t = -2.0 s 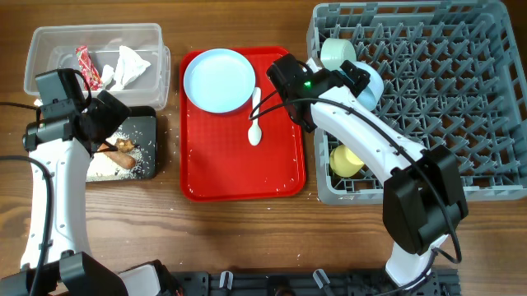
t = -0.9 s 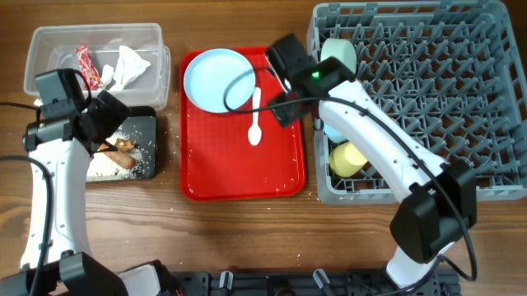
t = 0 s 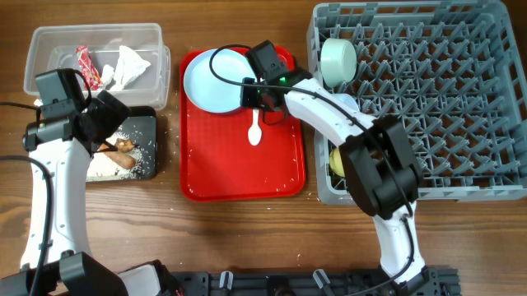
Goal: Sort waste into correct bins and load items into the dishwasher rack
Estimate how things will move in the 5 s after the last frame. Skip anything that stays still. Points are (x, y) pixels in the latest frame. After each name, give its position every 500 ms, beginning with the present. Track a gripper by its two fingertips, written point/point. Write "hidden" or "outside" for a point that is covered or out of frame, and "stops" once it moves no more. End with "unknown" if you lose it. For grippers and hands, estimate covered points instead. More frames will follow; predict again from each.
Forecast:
light blue plate: (219, 81) (211, 98) (231, 70) hidden hidden (378, 76) (368, 76) (361, 76) stops
white plastic spoon: (255, 117) (268, 115) (270, 115) (270, 115) (270, 115) (270, 115) (270, 115) (270, 115) (270, 115) (270, 115) hidden
robot's right gripper: (245, 98)/(255, 99) (245, 103)/(246, 103) (263, 76)/(263, 76) (435, 14)/(436, 14) (424, 30)/(424, 29) (383, 57)/(423, 34) (272, 59)/(310, 41) (249, 101)/(275, 105) (258, 126)/(275, 132) (258, 130)/(260, 131) (256, 128)/(256, 128)

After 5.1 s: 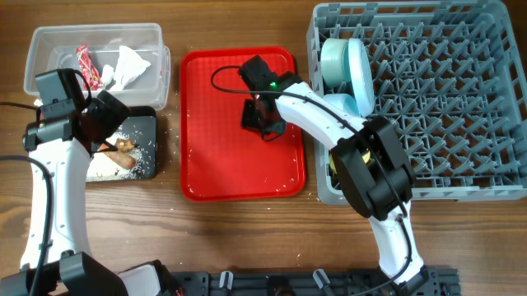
white plastic spoon: hidden (261, 106) (264, 109) (264, 110) (265, 111) (265, 111) (330, 117) (395, 123) (399, 128) stops
robot's right gripper: (254, 128)/(255, 128) (254, 121)/(255, 121) (251, 111)/(276, 112) (258, 122)/(274, 124) (261, 121)/(267, 122) (262, 122)/(264, 122) (389, 67)/(391, 68) (393, 128)/(396, 132) (385, 93)/(412, 114) (401, 124)/(449, 133) (365, 144)/(410, 135)

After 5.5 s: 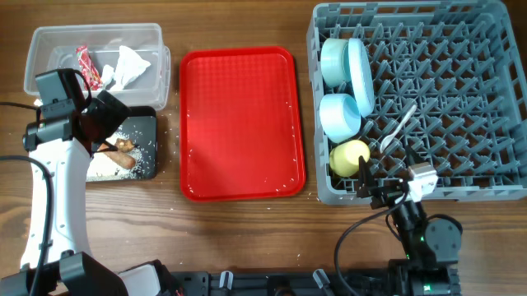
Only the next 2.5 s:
robot's left gripper: (92, 142)/(120, 110) (92, 142)/(120, 110) (87, 115)/(122, 86) (129, 148)/(172, 145) (139, 156)/(181, 157) (139, 156)/(181, 157)

